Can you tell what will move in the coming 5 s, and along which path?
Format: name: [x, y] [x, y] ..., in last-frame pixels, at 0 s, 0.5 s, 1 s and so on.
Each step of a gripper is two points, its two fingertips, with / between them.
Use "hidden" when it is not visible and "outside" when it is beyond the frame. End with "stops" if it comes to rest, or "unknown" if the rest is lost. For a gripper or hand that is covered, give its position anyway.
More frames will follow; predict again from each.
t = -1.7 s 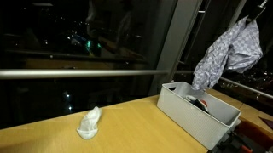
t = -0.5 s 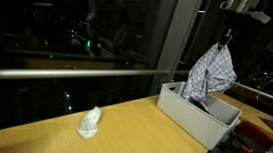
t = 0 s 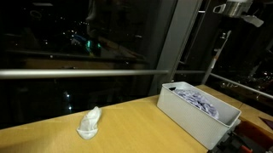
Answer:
gripper: [214, 53]/[213, 55] [202, 45]/[202, 50] [175, 51]/[175, 57] [156, 60]/[155, 68] [143, 69]/[142, 80] [133, 78]/[133, 91] [122, 75]/[121, 88] [116, 78]/[115, 91] [113, 87]/[112, 100] [108, 91]/[108, 104] [104, 98]/[103, 112]

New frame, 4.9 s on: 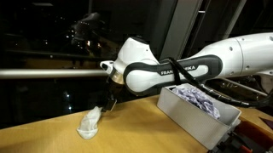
gripper: [104, 97]/[104, 110] [98, 106]/[97, 121] [96, 109]/[96, 117] [102, 107]/[102, 108] [105, 96]/[105, 100] [105, 86]/[103, 96] [102, 96]/[101, 107] [93, 106]/[92, 119] [87, 114]/[86, 130] [88, 113]/[88, 129] [92, 115]/[92, 130]

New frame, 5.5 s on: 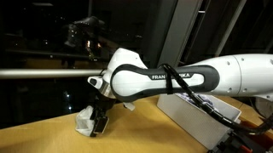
white sock: [86, 122] [86, 122] [91, 117] [98, 112] [105, 105] [124, 90] [145, 76] [171, 70] [188, 72] [190, 80] [179, 91]
gripper: [93, 119]/[94, 135] [93, 119]/[94, 134] [94, 122]/[94, 130] [101, 121]/[101, 122] [109, 106]/[109, 106] [123, 82]/[123, 82] [149, 73]/[149, 73] [176, 63]/[176, 63] [193, 66]/[193, 66] [196, 73]/[195, 74] [192, 76]/[189, 80]

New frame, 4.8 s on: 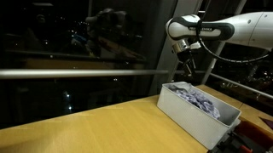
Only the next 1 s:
white sock: [181, 88] [177, 93] [177, 93]
gripper: [195, 76]/[193, 79] [184, 73]/[180, 77] [175, 71]/[172, 75]

